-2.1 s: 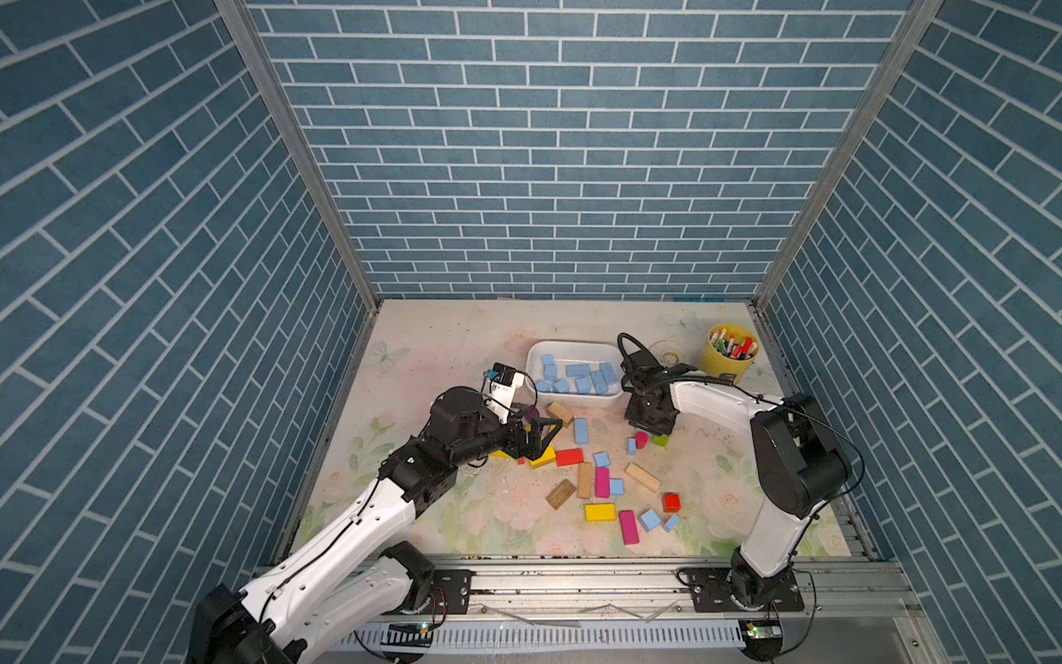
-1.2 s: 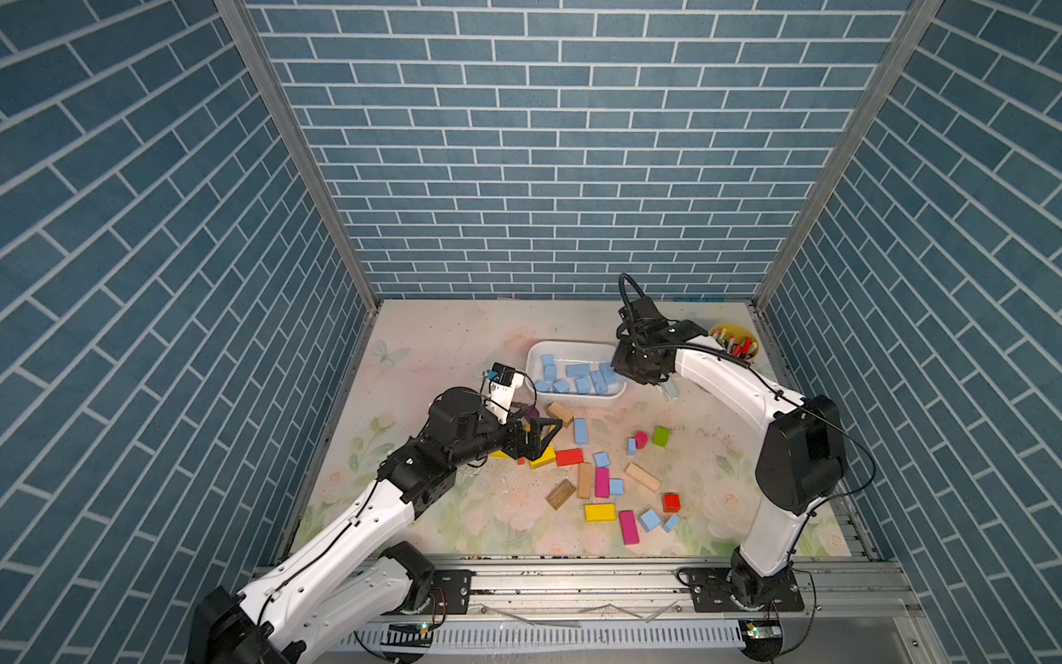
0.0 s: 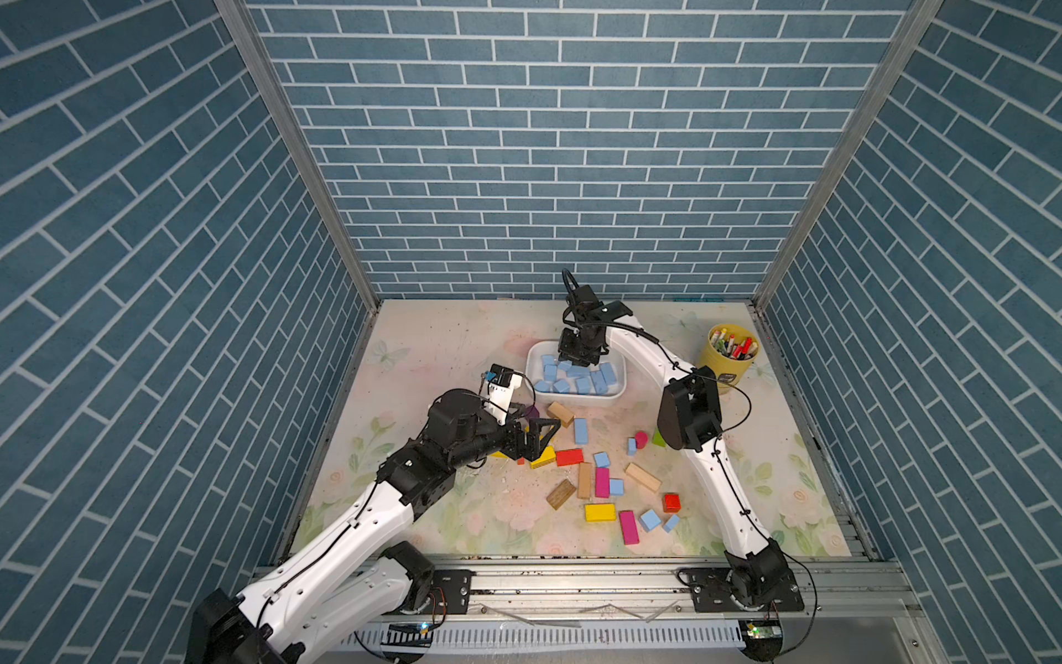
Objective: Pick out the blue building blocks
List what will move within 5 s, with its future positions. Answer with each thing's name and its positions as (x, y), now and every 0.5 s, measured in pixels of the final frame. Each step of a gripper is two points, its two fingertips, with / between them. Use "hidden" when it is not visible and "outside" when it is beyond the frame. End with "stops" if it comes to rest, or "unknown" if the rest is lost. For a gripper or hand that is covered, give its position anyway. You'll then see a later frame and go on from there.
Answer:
robot's right gripper: (558, 358)/(568, 362) (548, 354)/(569, 364) (554, 321)/(580, 333) (594, 360)/(627, 368) (619, 437)/(655, 435) (628, 486)/(665, 477) (636, 517)/(665, 507) (641, 531)/(661, 520) (645, 527)/(659, 520) (644, 524)/(657, 518) (642, 521)/(664, 513)

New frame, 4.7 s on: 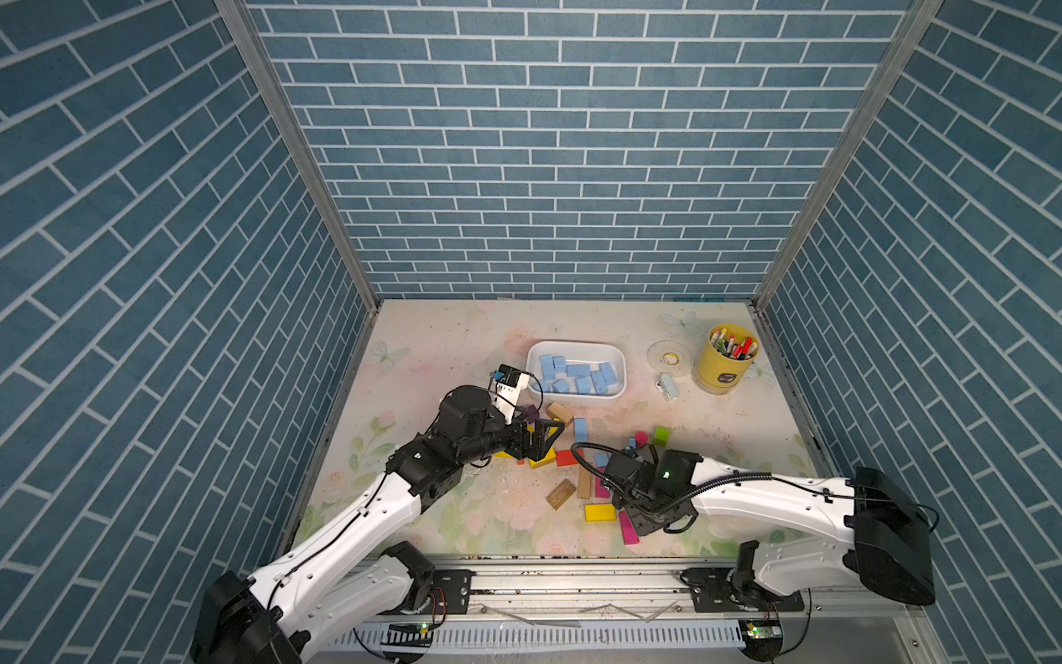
robot's right gripper: (640, 520)/(656, 512) (643, 523)/(664, 515) (642, 523)/(656, 519) (639, 500)/(652, 498) (610, 415)/(623, 414) (572, 368)/(583, 368) (561, 372)/(571, 372) (554, 372)/(572, 374) (548, 367)/(571, 371) (584, 358)/(615, 360) (629, 413)/(665, 412)

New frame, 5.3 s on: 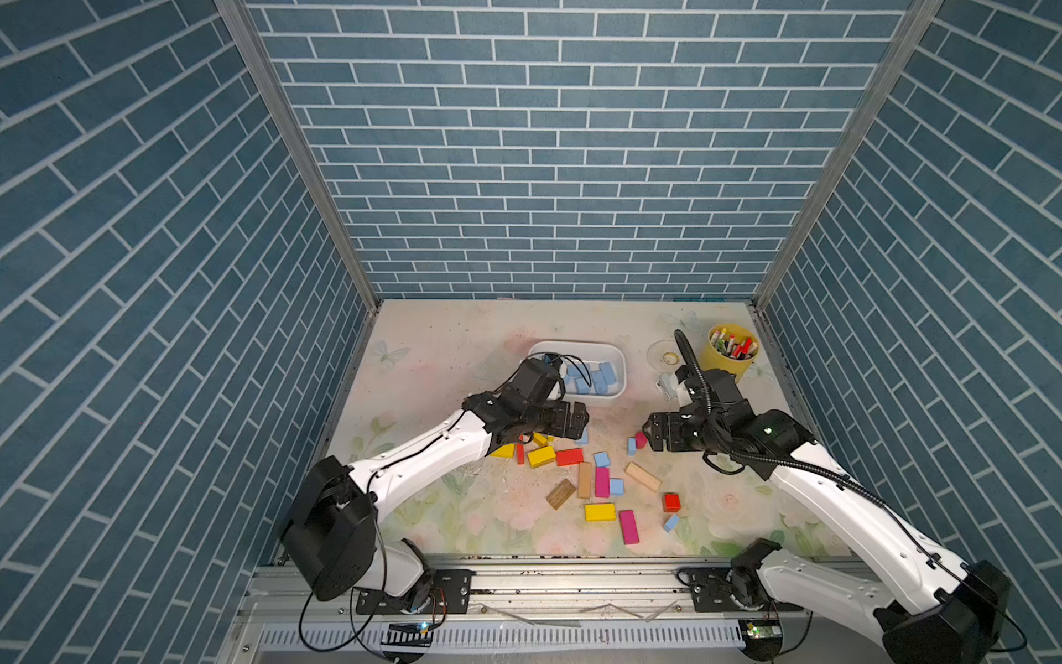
robot's left gripper: (548, 412)/(588, 419) (565, 423)/(605, 430) (566, 424)/(605, 430) (568, 425)/(605, 430) (570, 429)/(603, 433) (571, 434)/(597, 439) (576, 434)/(593, 438) (579, 435)/(591, 437) (596, 406)/(609, 408) (597, 387)/(610, 389) (582, 374)/(594, 375)
robot's right gripper: (644, 429)/(683, 429) (652, 438)/(692, 439) (654, 442)/(694, 442) (654, 445)/(694, 445) (654, 446)/(694, 446) (653, 447)/(693, 448) (652, 448)/(692, 448) (660, 451)/(700, 452) (666, 447)/(705, 449) stops

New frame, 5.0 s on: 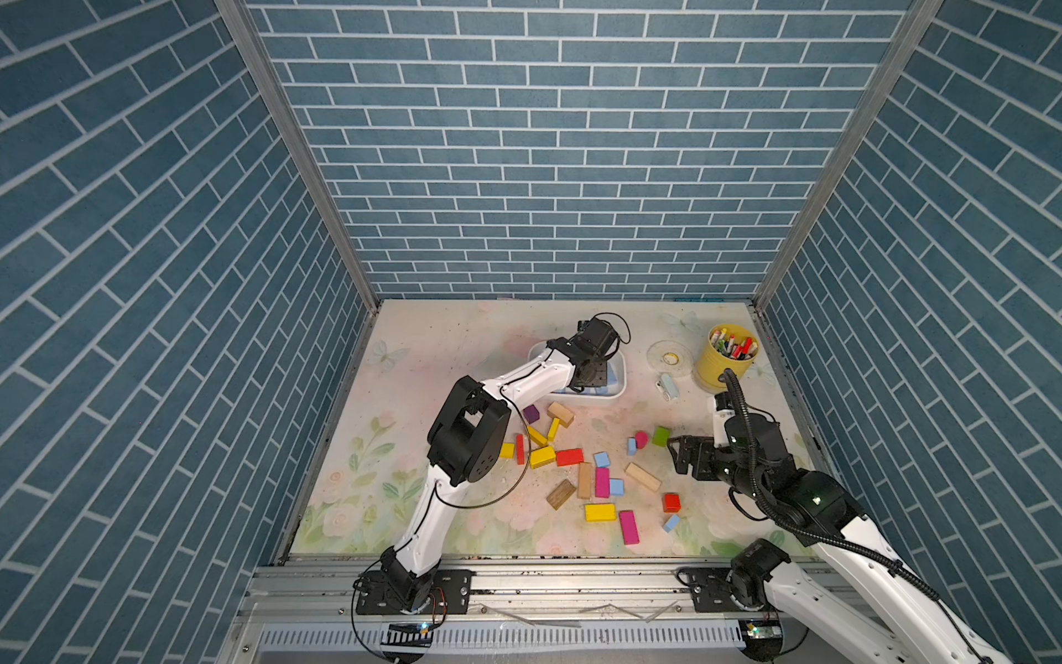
robot's left gripper: (582, 374)/(594, 375) (585, 368)/(596, 368) (579, 370)/(606, 369) (560, 368)/(600, 370) (542, 408)/(583, 415) (532, 404)/(572, 416) (528, 403)/(568, 416) (530, 406)/(569, 418) (531, 407)/(571, 418) (528, 403)/(568, 411) (525, 403)/(565, 411)
robot's right gripper: (669, 442)/(708, 444) (670, 442)/(710, 446) (675, 447)/(716, 452) (676, 460)/(717, 466) (667, 465)/(702, 473) (641, 445)/(670, 449) (631, 443)/(649, 445) (626, 443)/(636, 443) (626, 443)/(631, 443) (617, 408)/(623, 408) (602, 364)/(608, 364)

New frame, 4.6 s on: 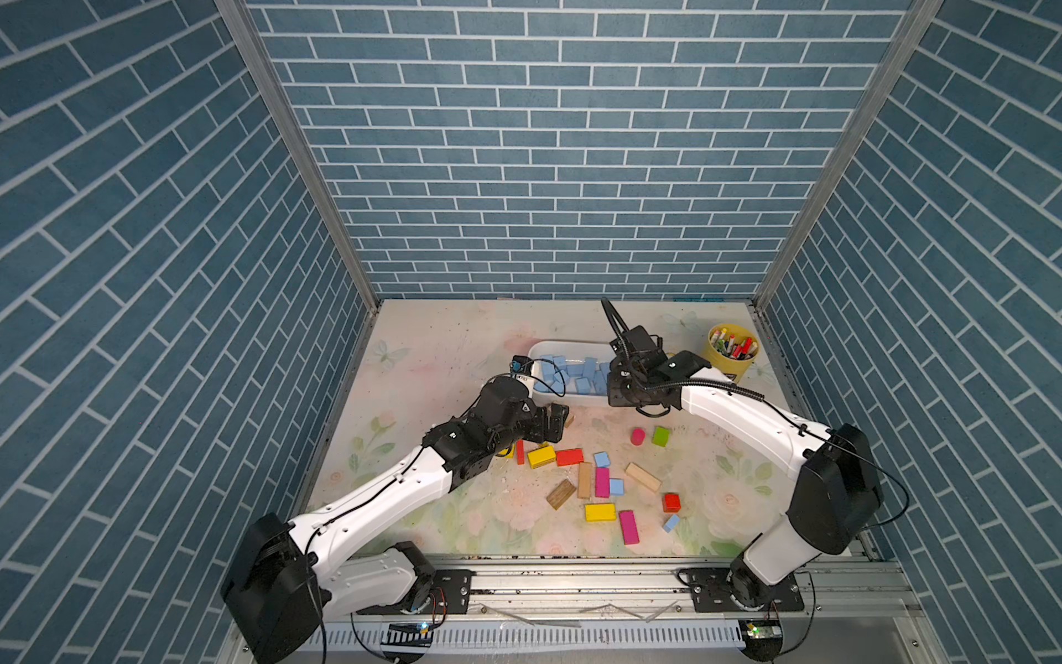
robot's left gripper: (527, 402)/(567, 410) (524, 402)/(564, 410) (524, 404)/(564, 412) (524, 409)/(564, 416) (531, 411)/(570, 418) (545, 414)/(582, 426) stops
robot's right gripper: (615, 392)/(621, 392) (601, 362)/(606, 362) (607, 360)/(613, 360) (602, 361)/(621, 361) (626, 368)/(659, 368) (663, 422)/(703, 427) (675, 477)/(714, 489) (672, 505)/(705, 515) (666, 509)/(692, 516) (663, 510)/(685, 517) (663, 513)/(682, 519)

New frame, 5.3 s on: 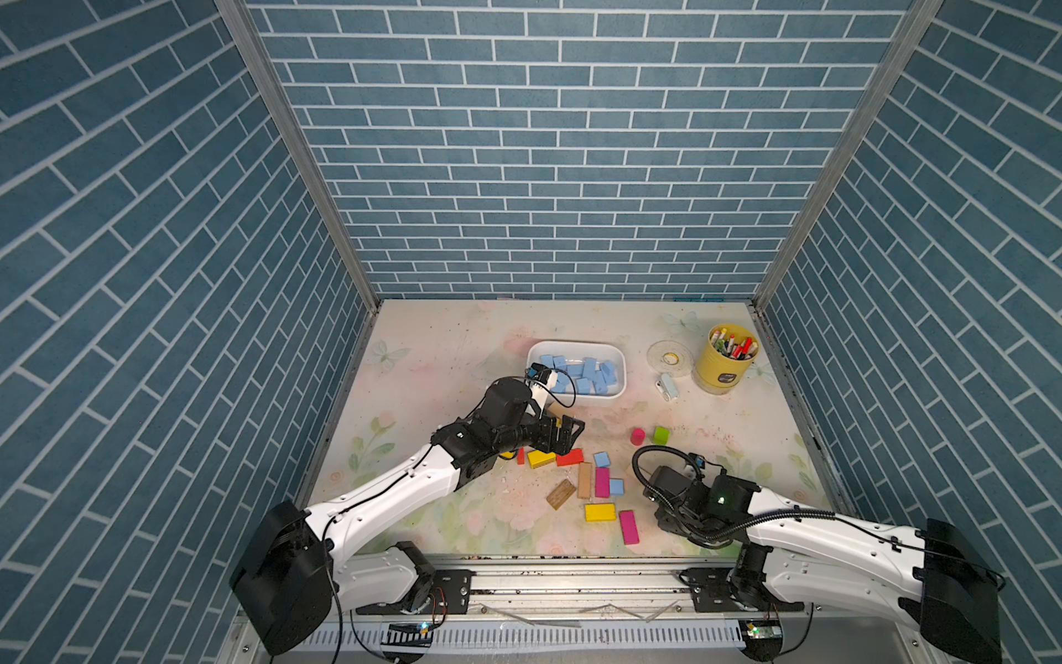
robot's left gripper: (547, 412)/(583, 426) (548, 412)/(584, 426) (547, 412)/(583, 425) (533, 405)/(571, 417) (523, 402)/(562, 412) (523, 404)/(562, 414) (523, 406)/(562, 415) (524, 407)/(563, 414) (530, 407)/(568, 414) (538, 408)/(575, 416) (539, 407)/(575, 415)
robot's right gripper: (665, 516)/(683, 522) (666, 518)/(679, 522) (663, 516)/(671, 518) (635, 442)/(642, 443) (591, 360)/(597, 361) (577, 356)/(583, 357) (568, 348)/(591, 350) (585, 340)/(613, 343) (613, 402)/(646, 402) (598, 426)/(631, 422) (589, 429)/(623, 424)

